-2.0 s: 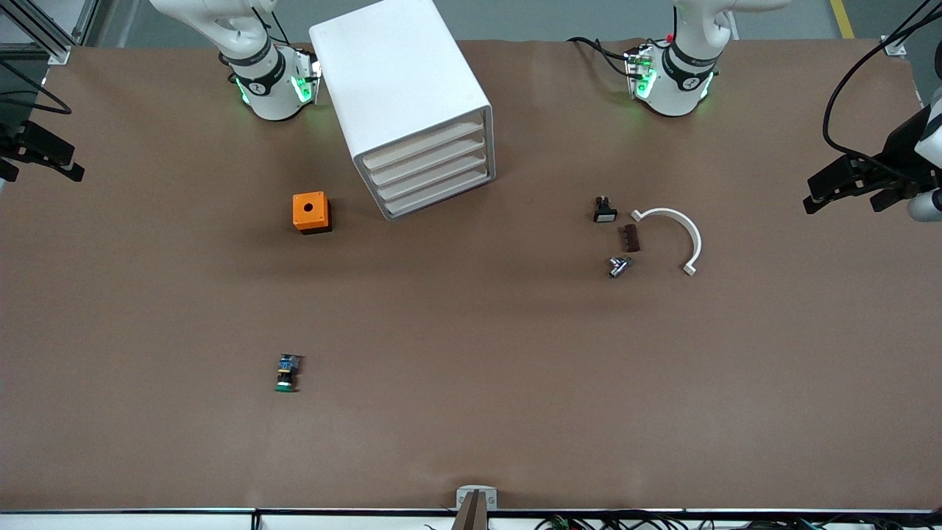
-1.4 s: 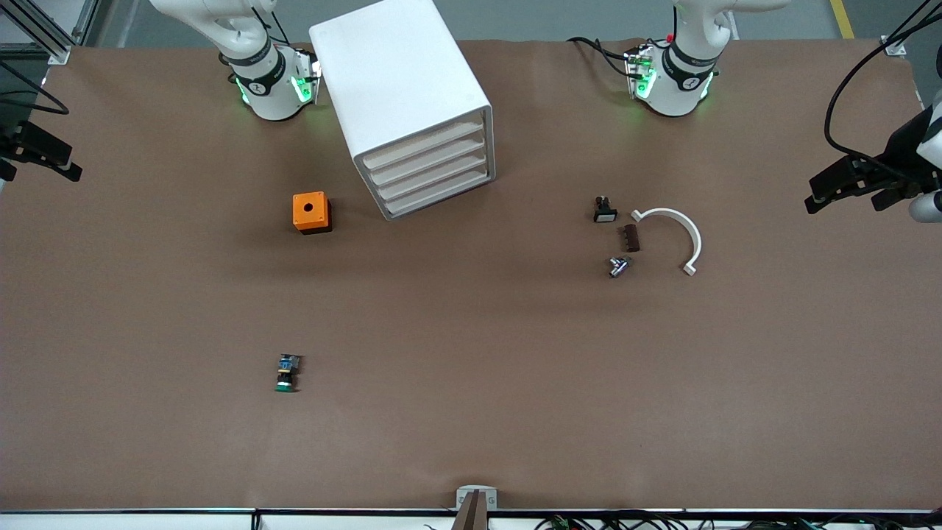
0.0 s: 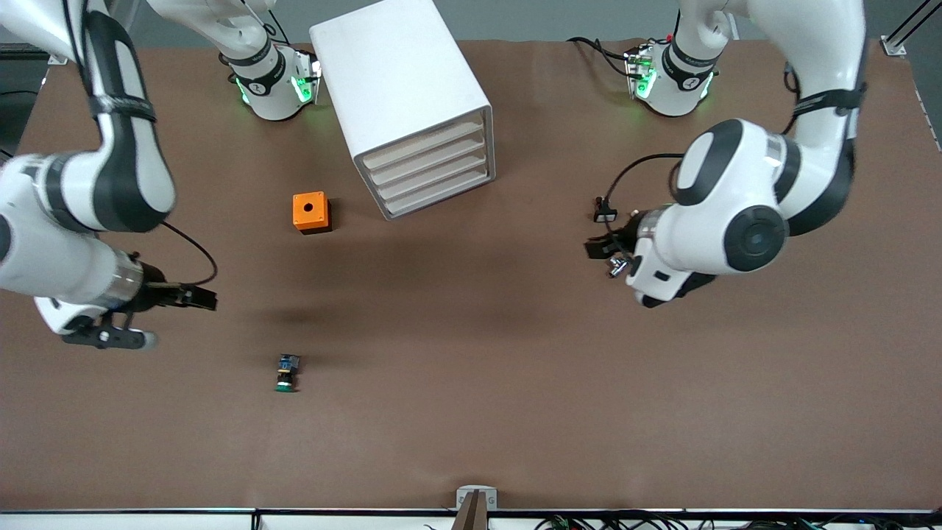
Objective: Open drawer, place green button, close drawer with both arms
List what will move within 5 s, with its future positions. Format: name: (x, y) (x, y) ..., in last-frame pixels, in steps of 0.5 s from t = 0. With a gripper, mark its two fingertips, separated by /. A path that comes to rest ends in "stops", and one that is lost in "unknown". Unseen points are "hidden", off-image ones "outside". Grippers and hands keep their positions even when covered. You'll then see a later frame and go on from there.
green push button: (287, 372) (287, 372) (287, 372) (287, 372) (287, 372) (286, 370) (283, 363) (334, 329) (372, 287) (413, 241) (450, 215)
white cabinet drawer: (418, 156) (418, 156) (418, 156) (418, 156) (418, 156) (418, 156) (418, 156) (419, 158) (425, 169) (435, 187) (437, 191)
robot's left gripper: (595, 243)/(638, 225) (505, 230)/(529, 194) (481, 225)/(487, 191) (466, 202)/(467, 177) (461, 182)/(460, 166) (455, 169)/(454, 156) (451, 153)/(450, 148) (454, 156)/(454, 154) (466, 182)/(466, 180) (477, 209)/(476, 205) (478, 239)/(485, 212)
robot's right gripper: (164, 300)/(210, 304) (232, 341)/(273, 344) (254, 350)/(292, 354) (268, 363)/(306, 367) (268, 370)/(301, 373) (279, 370)/(292, 372) (277, 361)/(290, 364) (331, 322)/(342, 332) (357, 275)/(366, 286) (408, 229)/(414, 242) (456, 205)/(461, 217)

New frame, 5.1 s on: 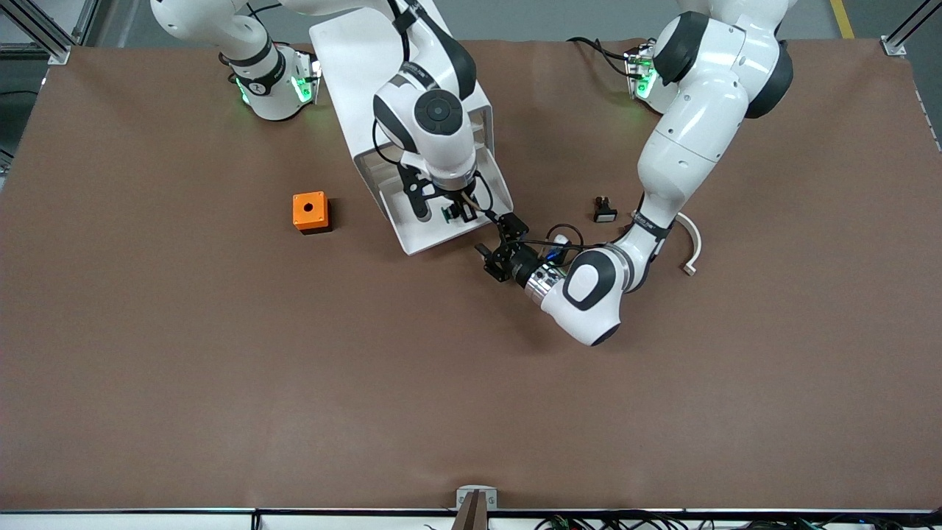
green push button: (458, 211) (467, 206) (473, 202) (474, 200) (474, 200) hidden hidden hidden hidden hidden hidden
white cabinet drawer: (437, 191) (437, 191) (437, 191) (437, 191) (437, 191) (437, 191) (437, 191) (436, 189) (427, 173) (419, 157) (418, 156)
robot's left gripper: (476, 243)/(486, 213) (485, 271)/(503, 236) (480, 288)/(505, 256) (478, 310)/(510, 287) (472, 308)/(508, 292) (459, 299)/(496, 284) (444, 279)/(481, 266) (436, 246)/(472, 235) (427, 212)/(462, 200) (421, 197)/(453, 182) (421, 198)/(452, 179)
robot's right gripper: (460, 202)/(465, 214) (469, 196)/(473, 208) (474, 188)/(482, 212) (405, 202)/(437, 232) (252, 271)/(299, 283) (133, 282)/(184, 286) (82, 268)/(137, 267) (73, 260)/(130, 259) (55, 261)/(114, 260) (44, 217)/(104, 217) (48, 181)/(108, 179)

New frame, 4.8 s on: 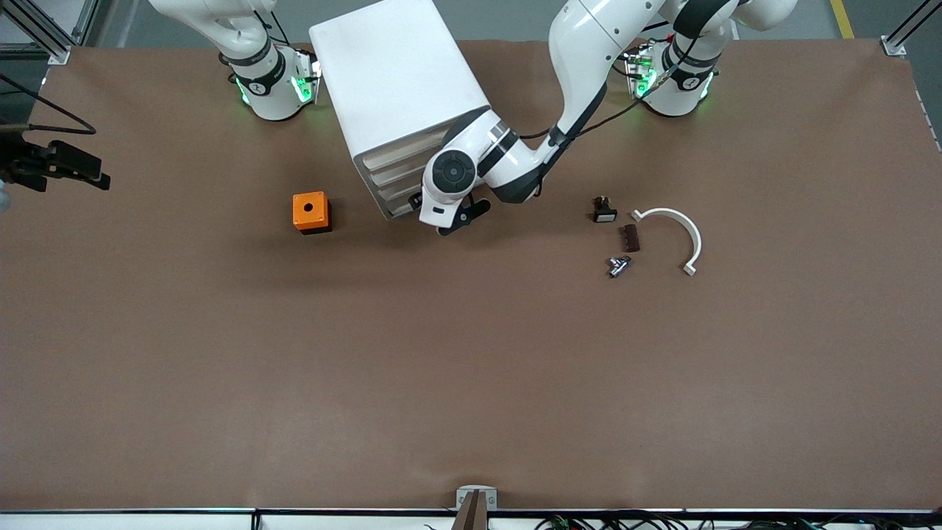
robot's left gripper: (421, 198)/(452, 179) (422, 208)/(453, 188) (476, 265)/(511, 241) (591, 247)/(636, 225) (689, 211)/(743, 201) (750, 195)/(806, 190) (792, 168)/(847, 167) (782, 179)/(835, 178) (800, 188)/(856, 187) (817, 210)/(877, 209) (810, 212)/(871, 213)
robot's right gripper: (48, 187)/(107, 185) (47, 178)/(106, 176) (39, 184)/(99, 182) (20, 183)/(81, 183) (17, 179)/(78, 179) (17, 177)/(80, 175) stops

